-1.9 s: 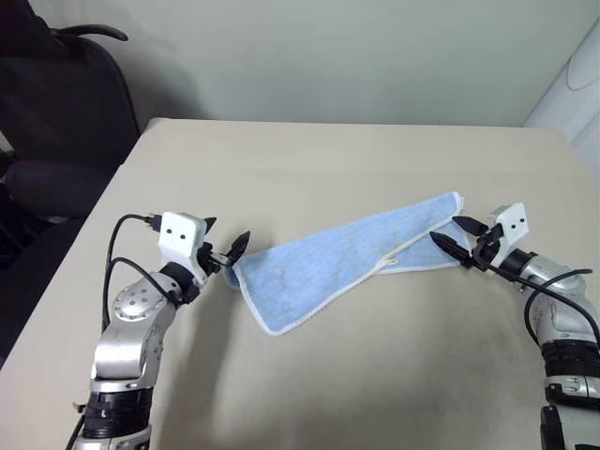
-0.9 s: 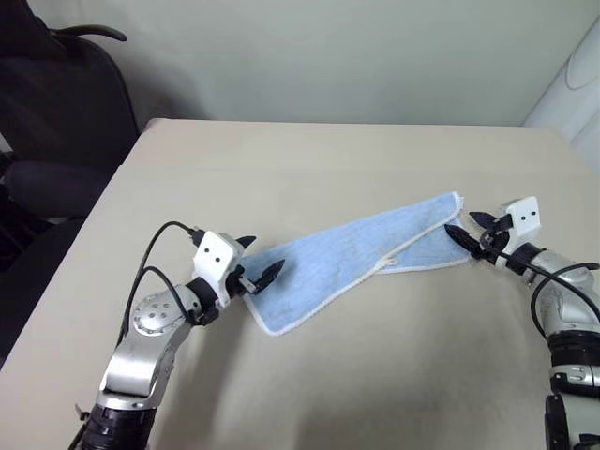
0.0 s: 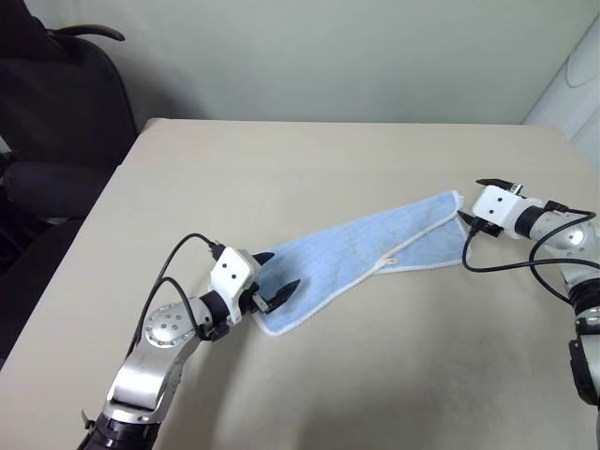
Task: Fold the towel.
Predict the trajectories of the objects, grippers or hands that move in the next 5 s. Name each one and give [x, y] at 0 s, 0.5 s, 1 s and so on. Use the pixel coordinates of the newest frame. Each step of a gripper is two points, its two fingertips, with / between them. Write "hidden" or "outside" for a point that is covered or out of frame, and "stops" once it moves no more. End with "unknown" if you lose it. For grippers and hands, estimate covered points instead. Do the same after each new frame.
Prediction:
light blue towel: [340, 258] [340, 258] [340, 258] [340, 258] [340, 258] [340, 258] [341, 257] [392, 237] [390, 117] [395, 216] [371, 252]
left gripper: [275, 254]/[300, 279] [277, 250]/[304, 277] [272, 253]/[297, 280] [266, 255]/[290, 284] [265, 274]/[279, 310] [284, 302]/[282, 350] [287, 321]/[290, 327] [282, 239]/[284, 244] [272, 71]/[277, 76] [274, 221]/[278, 225] [258, 268]/[262, 271]
right gripper: [475, 181]/[457, 211] [457, 191]/[457, 219] [453, 197]/[453, 215] [449, 202]/[450, 212] [448, 207]/[449, 213] [446, 211]/[447, 217] [446, 213]/[447, 218] [501, 175]/[500, 181] [592, 82]/[592, 87] [549, 198]/[548, 203] [491, 213]/[489, 218]

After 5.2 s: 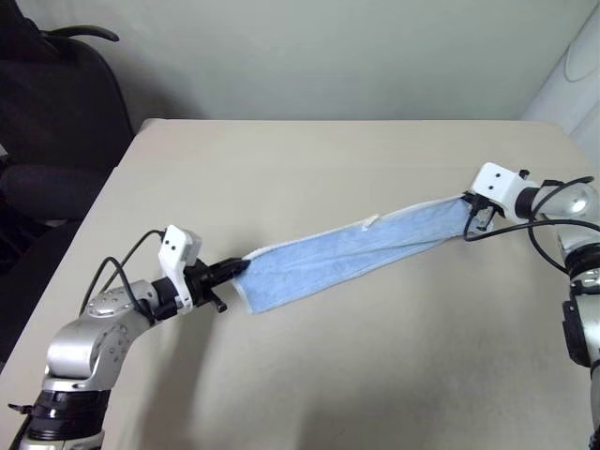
light blue towel: [354, 250] [353, 252] [353, 252] [353, 252] [347, 251] [343, 253] [336, 256] [329, 259] stops
left gripper: [247, 260]/[250, 262] [242, 261]/[255, 269] [219, 220]/[241, 233] [294, 263]/[308, 287] [290, 284]/[302, 306] [279, 275]/[292, 294] [267, 247]/[281, 260] [255, 218]/[270, 225] [253, 228]/[270, 233] [242, 255]/[255, 255] [258, 292]/[263, 290]
right gripper: [464, 193]/[462, 198] [454, 199]/[460, 212] [514, 217]/[486, 217] [462, 213]/[473, 233] [447, 201]/[458, 225] [432, 210]/[438, 227] [408, 219]/[407, 232] [383, 227]/[376, 236] [378, 227]/[368, 250] [379, 225]/[376, 228] [373, 220]/[370, 223]

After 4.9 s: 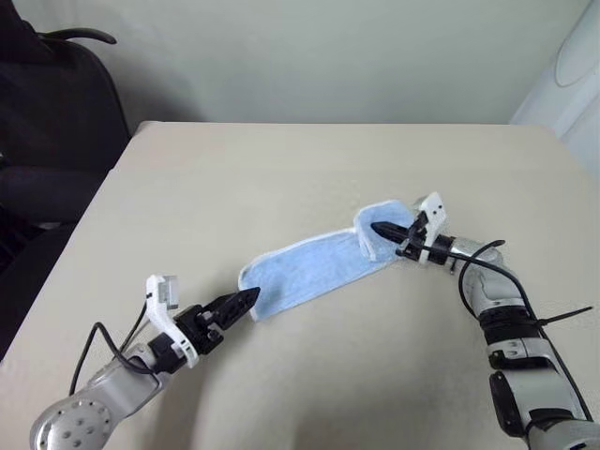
light blue towel: [329, 259] [332, 256] [337, 258] [341, 262] [348, 262] [344, 262] [339, 259] [314, 246] [352, 232] [359, 243] [358, 240]
left gripper: [255, 290]/[261, 288] [269, 299]/[273, 297] [278, 292]/[280, 293] [277, 292]/[279, 293] [283, 286]/[285, 288] [270, 292]/[272, 295] [262, 285]/[262, 289] [240, 246]/[241, 250] [376, 188]/[377, 191] [404, 258]/[404, 262] [394, 175]/[394, 178]
right gripper: [373, 223]/[370, 226] [372, 208]/[369, 211] [374, 224]/[372, 227] [389, 210]/[375, 225] [400, 183]/[386, 194] [399, 182]/[385, 193] [398, 182]/[383, 193] [405, 179]/[390, 189] [434, 167]/[415, 171] [478, 173]/[457, 173] [447, 175]/[429, 179]

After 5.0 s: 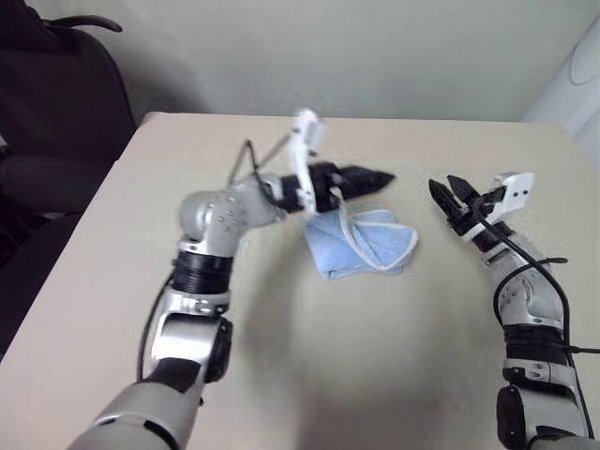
light blue towel: [358, 240] [362, 244] [367, 246] [367, 247] [366, 247] [397, 229] [428, 212] [516, 212] [564, 233] [566, 238] [566, 238]
left gripper: [394, 175]/[394, 178] [369, 220]/[369, 222] [349, 251]/[349, 254] [281, 230]/[282, 233] [284, 237]/[286, 240] [290, 242]/[292, 245] [297, 247]/[298, 250] [304, 250]/[305, 253] [315, 249]/[316, 252] [308, 247]/[310, 250] [263, 217]/[265, 219]
right gripper: [447, 175]/[429, 179] [414, 216]/[406, 220] [392, 244]/[391, 247] [425, 222]/[408, 226] [389, 237]/[395, 243] [420, 224]/[425, 230] [450, 210]/[455, 216] [534, 211]/[537, 218] [578, 238]/[578, 247] outside [515, 188]/[480, 192]

